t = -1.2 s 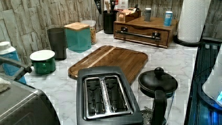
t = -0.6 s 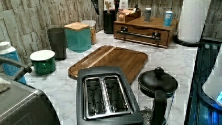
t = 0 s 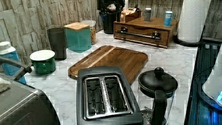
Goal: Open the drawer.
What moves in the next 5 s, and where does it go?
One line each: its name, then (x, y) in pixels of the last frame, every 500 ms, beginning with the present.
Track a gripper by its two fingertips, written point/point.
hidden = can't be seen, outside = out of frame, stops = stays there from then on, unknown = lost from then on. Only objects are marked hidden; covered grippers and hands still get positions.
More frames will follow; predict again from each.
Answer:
black robot gripper: (104, 22)/(119, 20) (112, 24)/(125, 21) (121, 25)/(131, 22) (127, 27)/(136, 22) (123, 27)/(131, 23) (120, 29)/(128, 24) (125, 34)/(133, 29) (128, 41)/(135, 34) (128, 42)/(135, 35) (127, 42)/(133, 35) (121, 44)/(129, 38)

